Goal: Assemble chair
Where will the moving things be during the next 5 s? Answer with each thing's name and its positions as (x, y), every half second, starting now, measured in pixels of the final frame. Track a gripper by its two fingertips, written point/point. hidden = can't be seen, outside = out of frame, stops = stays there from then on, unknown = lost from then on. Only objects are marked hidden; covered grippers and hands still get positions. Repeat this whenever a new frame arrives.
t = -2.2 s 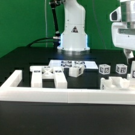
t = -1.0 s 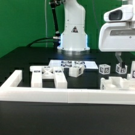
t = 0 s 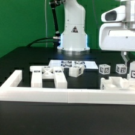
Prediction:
gripper: (132, 67)/outside (132, 67)/outside outside outside (132, 66)/outside (128, 67)/outside (127, 67)/outside (130, 67)/outside (134, 67)/outside (134, 67)/outside (134, 67)/outside

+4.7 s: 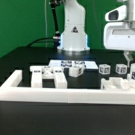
gripper: (134, 67)/outside outside outside (133, 66)/outside (129, 67)/outside (128, 67)/outside (128, 69)/outside (133, 69)/outside (133, 69)/outside (132, 68)/outside outside

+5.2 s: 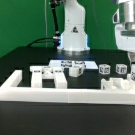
gripper: outside (134, 67)/outside (128, 68)/outside (124, 69)/outside (126, 70)/outside (133, 70)/outside (132, 70)/outside (132, 70)/outside (134, 69)/outside outside outside

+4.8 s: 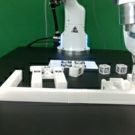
gripper: outside (133, 69)/outside (130, 70)/outside (127, 70)/outside (126, 70)/outside (133, 70)/outside (132, 70)/outside (133, 69)/outside outside outside (132, 68)/outside

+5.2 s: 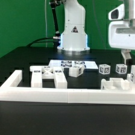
gripper: (131, 65)/outside (125, 58)/outside (125, 55)/outside (113, 52)/outside (103, 55)/(125, 56) (80, 52)/(100, 52) (71, 55)/(90, 56) (68, 57)/(86, 58) (63, 56)/(80, 58) (61, 57)/(77, 59) (61, 60)/(78, 61)

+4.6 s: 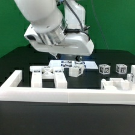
white chair leg: (77, 71) (77, 71) (77, 71) (77, 71) (77, 71) (77, 71) (78, 69) (81, 62) (82, 60) (88, 58) (97, 60)
gripper: (61, 58)/(77, 60) (62, 61)/(79, 62) (64, 64)/(81, 65) (66, 64)/(83, 66) (67, 67)/(83, 69) (68, 69)/(84, 71) (72, 70)/(79, 71) (74, 62)/(82, 63) (77, 58)/(85, 59) (84, 54)/(93, 54) (89, 55)/(99, 55)

